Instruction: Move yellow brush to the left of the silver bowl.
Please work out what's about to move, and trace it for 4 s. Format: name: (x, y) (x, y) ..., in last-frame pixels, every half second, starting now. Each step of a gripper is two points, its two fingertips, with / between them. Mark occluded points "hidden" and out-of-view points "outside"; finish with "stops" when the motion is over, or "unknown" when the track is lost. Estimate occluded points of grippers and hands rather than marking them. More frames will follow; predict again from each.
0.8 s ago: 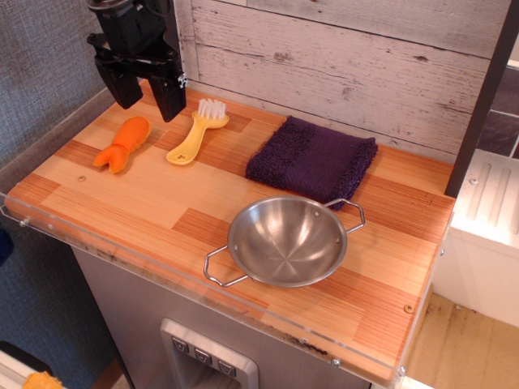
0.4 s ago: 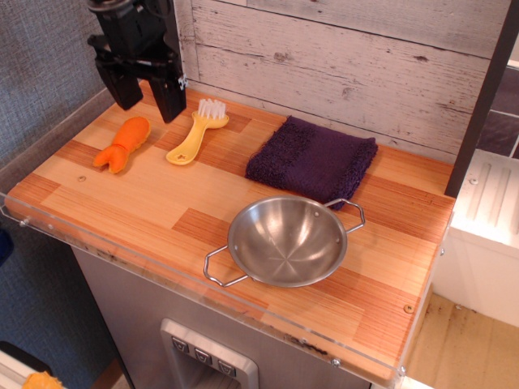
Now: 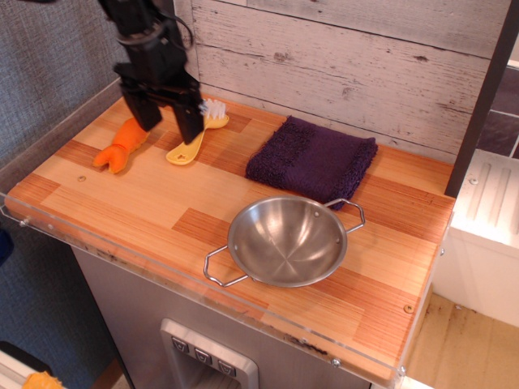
yellow brush: (198, 132) (203, 131) (207, 129) (204, 128) (181, 159) (160, 187) (146, 205) stops
black robot gripper: (150, 126)/(191, 139) (170, 129)/(202, 140) (189, 132)/(212, 140) (192, 130)/(212, 138) (167, 162)/(187, 171) (145, 190)/(165, 201) (129, 209)/(151, 221) (123, 202)/(162, 220) (120, 173)/(163, 194)

